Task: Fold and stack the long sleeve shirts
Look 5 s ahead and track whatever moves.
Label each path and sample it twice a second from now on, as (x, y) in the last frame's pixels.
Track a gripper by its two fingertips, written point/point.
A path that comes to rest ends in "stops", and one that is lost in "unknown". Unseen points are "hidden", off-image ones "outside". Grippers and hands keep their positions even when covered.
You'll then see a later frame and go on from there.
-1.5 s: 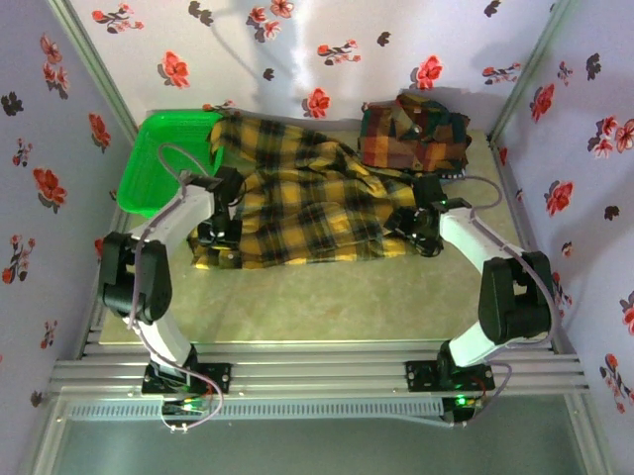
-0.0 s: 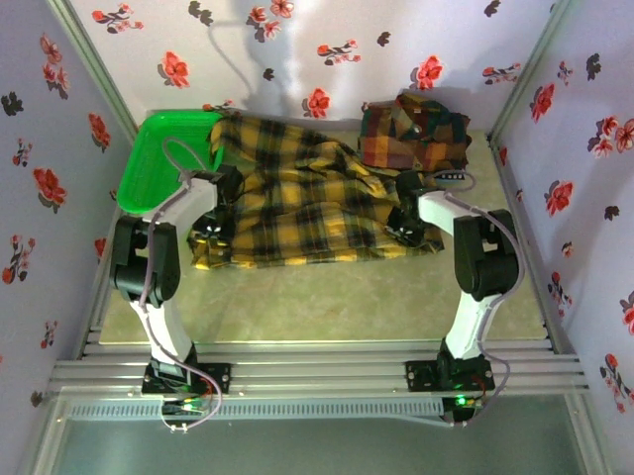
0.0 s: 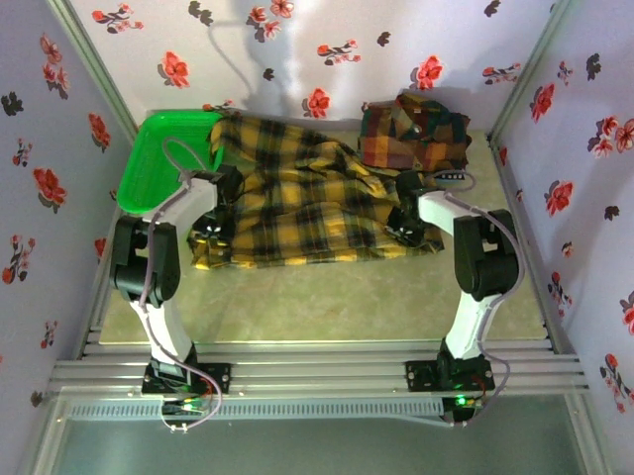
yellow plaid shirt: (311, 201) (313, 212) (314, 223) (319, 246) (321, 249) (322, 254) (324, 260) stops
robot's left gripper: (206, 240)/(217, 242) (246, 211)/(267, 209) (239, 252)/(258, 247) (233, 297)/(256, 290) (244, 224)/(271, 213) (232, 264)/(256, 254) (234, 271)/(263, 258) (263, 212)/(294, 200) (280, 233)/(310, 224) (278, 243)/(308, 235) (276, 248)/(306, 240)
robot's right gripper: (396, 236)/(400, 238) (403, 223)/(409, 227) (405, 252)/(412, 255) (420, 297)/(429, 302) (395, 229)/(412, 237) (400, 269)/(414, 277) (410, 273)/(432, 288) (366, 164)/(386, 167) (355, 169)/(369, 171) (361, 173)/(375, 175) (362, 179)/(377, 179)

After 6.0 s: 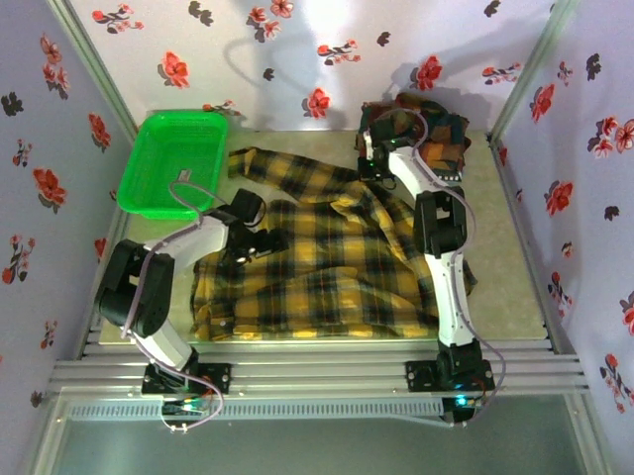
yellow plaid shirt: (324, 261) (328, 258) (332, 256) (334, 254) stops
robot's left gripper: (252, 259)/(282, 248) (244, 270)/(274, 256) (244, 270)/(273, 255) (224, 209)/(256, 194) (231, 204)/(259, 201) (233, 194)/(255, 194) (229, 196)/(245, 197) (229, 202)/(244, 203) (227, 199)/(244, 200) (228, 198)/(244, 197) (229, 195)/(243, 194)
robot's right gripper: (365, 176)/(366, 176) (374, 150)/(375, 150) (400, 162)/(401, 162) (406, 154)/(407, 154) (419, 157)/(420, 157) (430, 160)/(430, 160) stops

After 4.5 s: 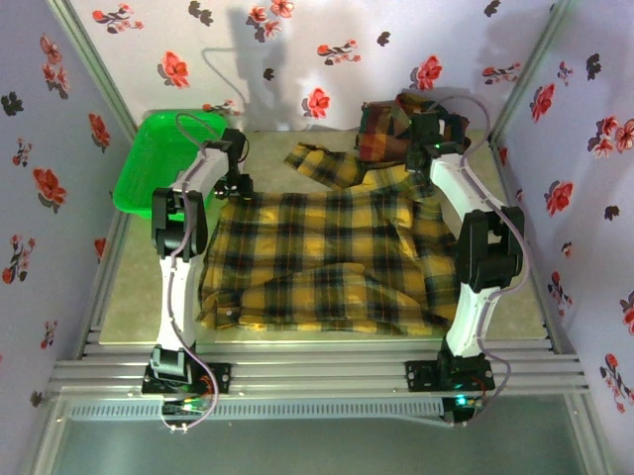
yellow plaid shirt: (337, 251) (337, 251) (337, 251) (337, 250) (337, 249) (337, 251) (339, 257) (342, 265) (343, 269) stops
robot's left gripper: (228, 198)/(244, 197) (229, 195)/(243, 194) (236, 196)/(236, 196) (234, 184)/(234, 184) (232, 185)/(232, 185) (225, 191)/(225, 191) (221, 210)/(221, 210) (220, 229)/(220, 229) (223, 244)/(223, 244) (212, 255)/(226, 253) (218, 236)/(246, 223)
robot's right gripper: (427, 160)/(428, 161) (427, 160)/(428, 161) (425, 156)/(425, 156) (421, 155)/(422, 155) (419, 154)/(420, 154) (423, 157)/(423, 157) (427, 187)/(427, 187) (434, 211)/(435, 211) (436, 241)/(437, 241) (433, 256)/(434, 257) (411, 246)/(440, 253)

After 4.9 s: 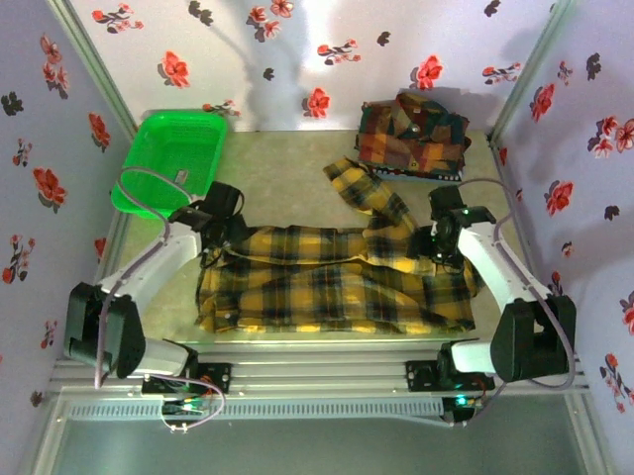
robot's left gripper: (209, 243)/(237, 231) (252, 243)/(276, 228) (256, 257)/(278, 240) (257, 229)/(284, 214) (233, 220)/(268, 206) (228, 241)/(263, 228) (242, 245)/(278, 233) (246, 246)/(282, 235) (249, 250)/(285, 238) (252, 251)/(288, 239) (252, 255)/(287, 243)
robot's right gripper: (415, 255)/(443, 262) (388, 200)/(421, 208) (365, 194)/(398, 196) (361, 187)/(393, 190) (370, 187)/(404, 191) (378, 207)/(413, 209) (373, 206)/(407, 207) (355, 194)/(389, 192) (352, 188)/(384, 183) (349, 191)/(379, 186) (349, 187)/(376, 184)

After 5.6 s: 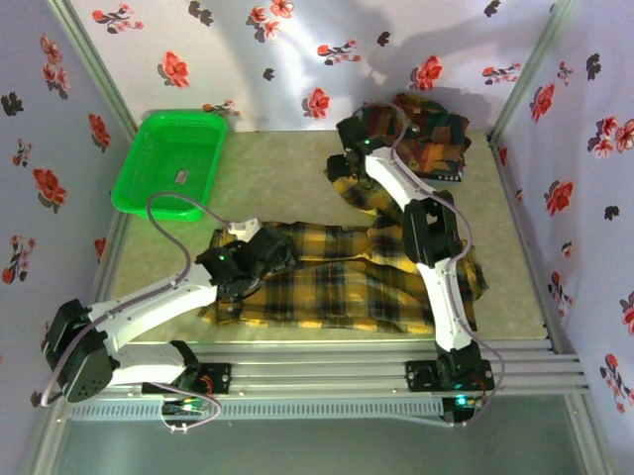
robot's left gripper: (253, 260)/(287, 246) (253, 261)/(288, 248) (253, 260)/(288, 247) (250, 258)/(285, 244) (244, 261)/(278, 247) (255, 256)/(290, 243) (217, 253)/(249, 231) (237, 255)/(274, 245) (248, 249)/(285, 241) (247, 249)/(285, 240) (229, 250)/(267, 238)
robot's right gripper: (335, 173)/(363, 171) (335, 188)/(359, 186) (344, 189)/(347, 189) (330, 180)/(331, 180) (314, 194)/(315, 194) (329, 188)/(330, 188) (304, 247)/(305, 246) (331, 193)/(358, 191) (341, 180)/(367, 180) (346, 183)/(356, 183) (344, 186)/(345, 186)

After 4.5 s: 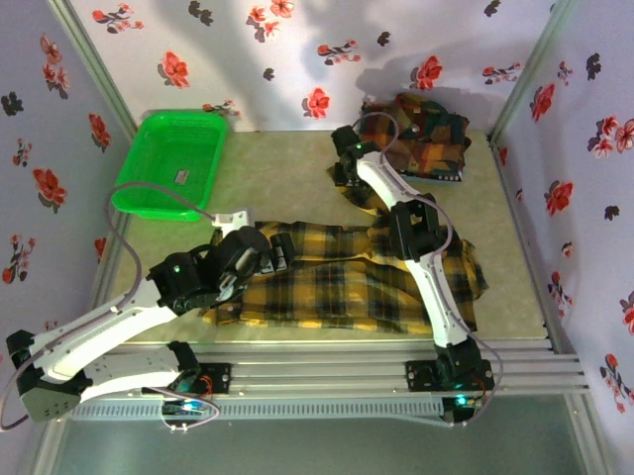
robot's left gripper: (247, 249)/(285, 240) (233, 249)/(271, 238) (205, 259)/(242, 241) (196, 260)/(233, 240) (219, 241)/(258, 228) (232, 237)/(270, 226) (232, 246)/(270, 235) (231, 252)/(267, 239) (227, 259)/(263, 246) (219, 263)/(255, 250) (212, 266)/(247, 251)
robot's right gripper: (344, 183)/(359, 183) (346, 187)/(347, 187) (314, 193)/(315, 193) (279, 254)/(280, 254) (295, 222)/(295, 223) (303, 214)/(304, 214) (272, 255)/(289, 261) (310, 209)/(336, 211) (297, 229)/(317, 226) (289, 243)/(305, 236) (299, 246)/(299, 246)

